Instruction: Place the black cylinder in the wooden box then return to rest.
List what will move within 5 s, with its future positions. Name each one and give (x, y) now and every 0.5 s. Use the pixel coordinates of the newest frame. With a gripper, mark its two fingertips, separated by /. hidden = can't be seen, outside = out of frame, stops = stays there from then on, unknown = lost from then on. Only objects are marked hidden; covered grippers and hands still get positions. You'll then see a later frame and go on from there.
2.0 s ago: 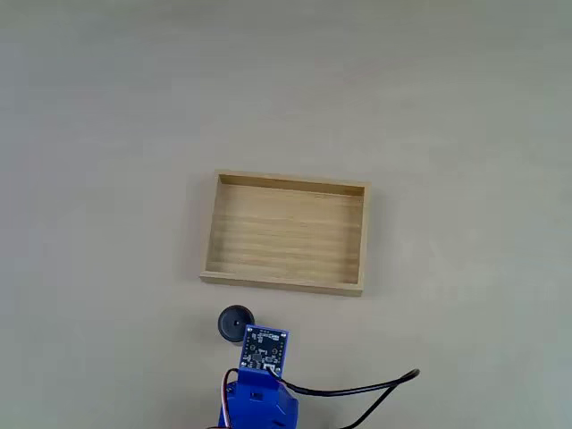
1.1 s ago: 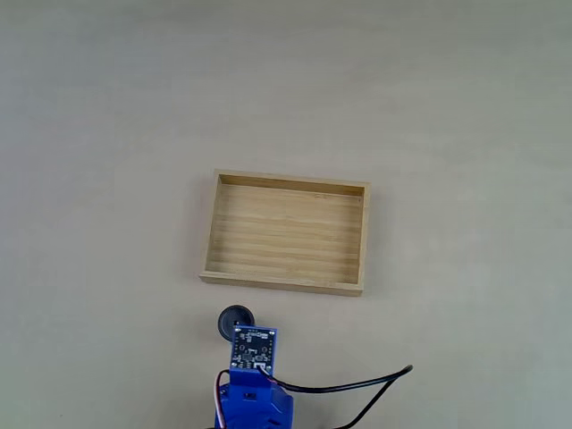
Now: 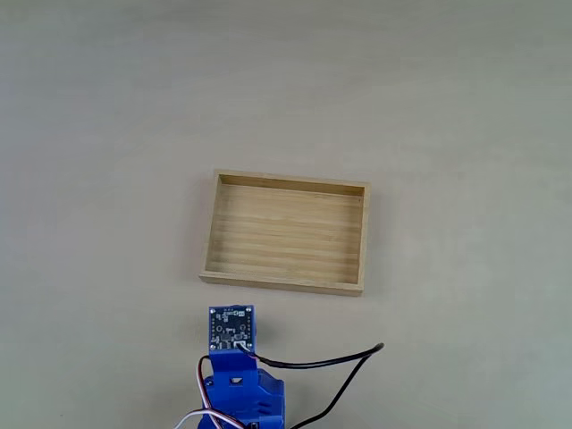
blue robot gripper: (229, 352)/(256, 350) (225, 342)/(267, 340) (226, 329)/(275, 329) (225, 330)/(274, 329) (224, 331)/(272, 328) (223, 332)/(271, 328) (222, 333)/(270, 328) (222, 333)/(266, 328) (222, 334)/(255, 331) stops

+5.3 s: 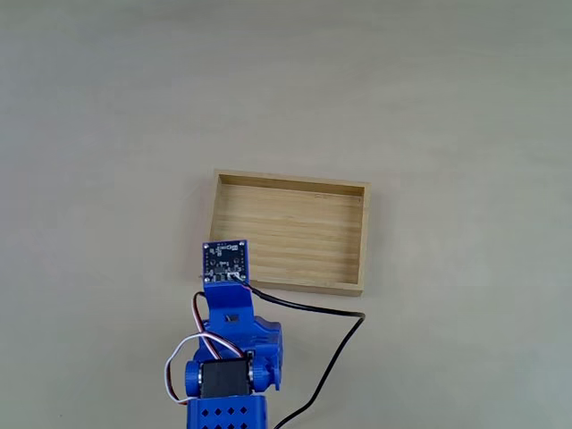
blue robot gripper: (222, 331)/(254, 328) (228, 286)/(261, 287) (241, 248)/(274, 252) (258, 225)/(291, 233) (262, 226)/(294, 234) (264, 230)/(295, 238) (265, 234)/(296, 242) (264, 236)/(299, 245) (264, 236)/(304, 246) (263, 233)/(307, 240) (261, 229)/(308, 233)

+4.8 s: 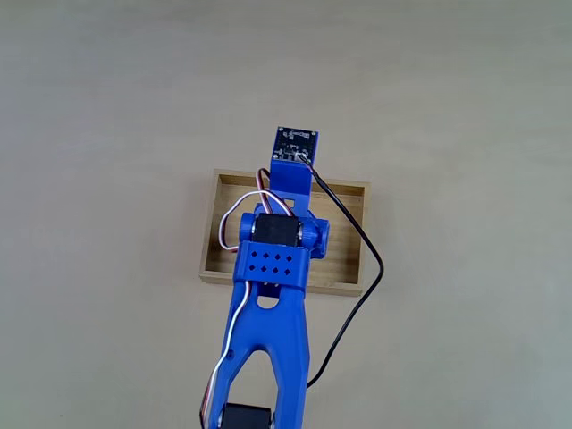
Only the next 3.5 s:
blue robot gripper: (263, 230)/(309, 235) (259, 227)/(307, 229) (257, 279)/(299, 283) (258, 309)/(293, 312) (260, 335)/(288, 336) (261, 346)/(276, 347) (259, 354)/(267, 355) (259, 355)/(266, 356)

